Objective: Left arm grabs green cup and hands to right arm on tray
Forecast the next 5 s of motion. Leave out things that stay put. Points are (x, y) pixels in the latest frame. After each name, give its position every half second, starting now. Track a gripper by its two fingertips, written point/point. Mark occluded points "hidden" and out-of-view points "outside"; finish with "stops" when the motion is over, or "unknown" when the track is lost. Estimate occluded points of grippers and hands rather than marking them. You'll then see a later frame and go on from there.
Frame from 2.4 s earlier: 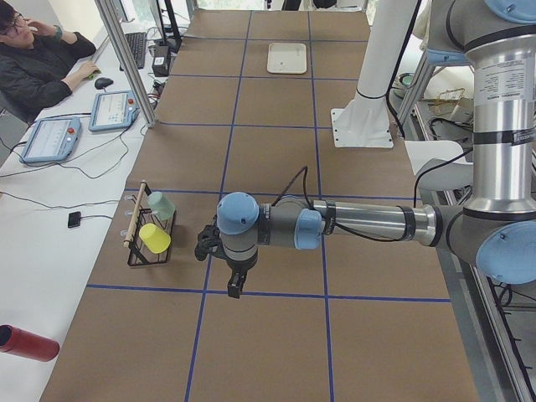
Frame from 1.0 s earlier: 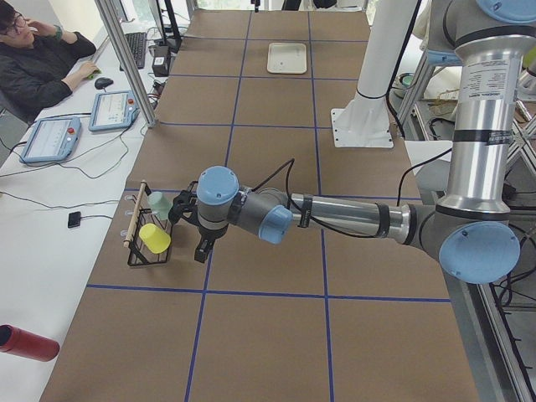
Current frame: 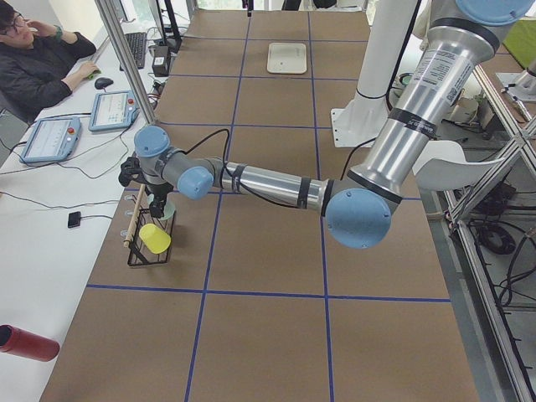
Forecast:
pale green cup: (161, 205) (161, 205) (161, 205) (161, 205) (161, 205) (161, 205) (161, 205) (160, 201) (158, 197) (157, 191) (158, 184)
robot's left gripper: (161, 215)/(170, 192) (154, 204)/(163, 184) (156, 205)/(164, 187) (157, 209)/(165, 190) (156, 210)/(165, 192) (157, 208)/(163, 194) (157, 207)/(163, 194) (155, 204)/(161, 191) (151, 198)/(158, 185) (152, 194)/(158, 179) (153, 188)/(158, 172)

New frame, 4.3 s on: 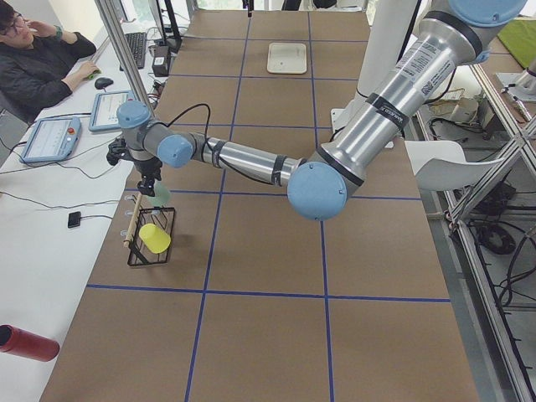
pale green cup: (157, 193) (158, 187) (159, 179) (168, 156) hidden hidden hidden hidden hidden hidden (276, 48)
robot's left gripper: (152, 195)/(158, 181) (153, 190)/(159, 174) (154, 183)/(158, 166) (166, 161)/(167, 145) (192, 127)/(189, 112) (213, 106)/(209, 90) (231, 92)/(226, 76) (247, 79)/(242, 63) (257, 68)/(252, 52) (266, 62)/(263, 45) (275, 57)/(272, 40)
robot's right gripper: (248, 20)/(243, 12) (248, 20)/(243, 12) (247, 21)/(242, 14) (242, 31)/(240, 26) (237, 32)/(237, 31) (239, 27)/(239, 31) (246, 26)/(246, 36) (257, 29)/(257, 46) (269, 25)/(269, 47) (272, 15)/(273, 39) (276, 10)/(279, 34)

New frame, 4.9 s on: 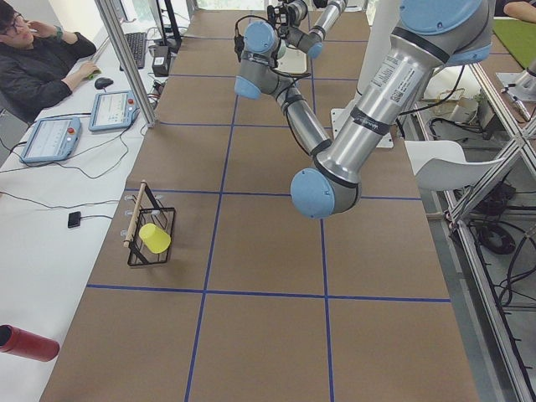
robot's left gripper: (274, 58)/(271, 40) (275, 57)/(271, 39) (276, 56)/(272, 38) (279, 54)/(275, 36) (280, 53)/(277, 36) (281, 53)/(277, 35) (281, 52)/(277, 35) (281, 51)/(277, 33) (279, 50)/(273, 24) (277, 51)/(271, 26) (273, 59)/(267, 34)
robot's right gripper: (276, 10)/(278, 34) (276, 15)/(280, 40) (272, 18)/(276, 43) (270, 20)/(273, 45) (269, 21)/(273, 44) (269, 26)/(271, 41) (270, 29)/(271, 39) (270, 34)/(271, 35) (271, 34)/(271, 35) (269, 33)/(269, 35) (257, 38)/(258, 39)

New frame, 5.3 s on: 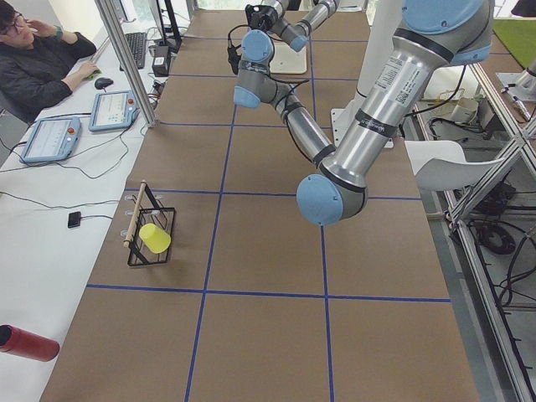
pale green cup: hidden hidden (234, 39) (240, 33) (246, 27) (254, 26) (267, 32) (278, 39) (281, 47) (284, 53) (284, 54)
robot's left gripper: (265, 71)/(260, 46) (246, 88)/(243, 63) (227, 120)/(228, 96) (209, 159)/(216, 136) (204, 208)/(218, 188) (220, 254)/(233, 230) (236, 287)/(248, 259) stops
robot's right gripper: (247, 42)/(248, 43) (237, 50)/(237, 51) (229, 41)/(229, 41) (226, 35)/(226, 35) (235, 31)/(236, 31) (254, 29)/(254, 28) (267, 34)/(267, 34) (278, 47)/(278, 46) (282, 57)/(282, 56) stops

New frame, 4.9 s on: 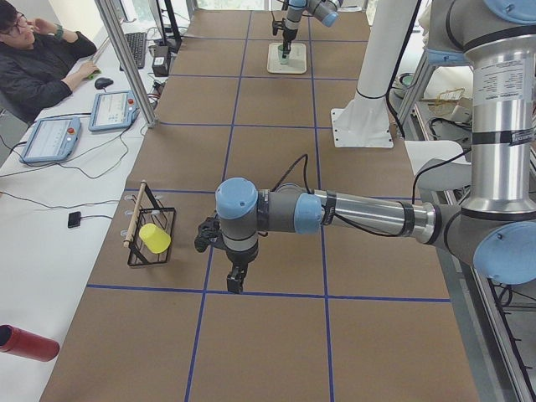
robot's left gripper: (239, 289)/(250, 260) (239, 290)/(250, 261) (239, 289)/(250, 261) (239, 290)/(250, 261) (240, 293)/(251, 264) (244, 302)/(253, 273) (243, 301)/(253, 272) (244, 296)/(253, 266) stops
robot's right gripper: (282, 60)/(282, 59) (281, 60)/(280, 51) (270, 46)/(269, 37) (262, 31)/(260, 22) (263, 17)/(259, 10) (267, 7)/(265, 0) stops

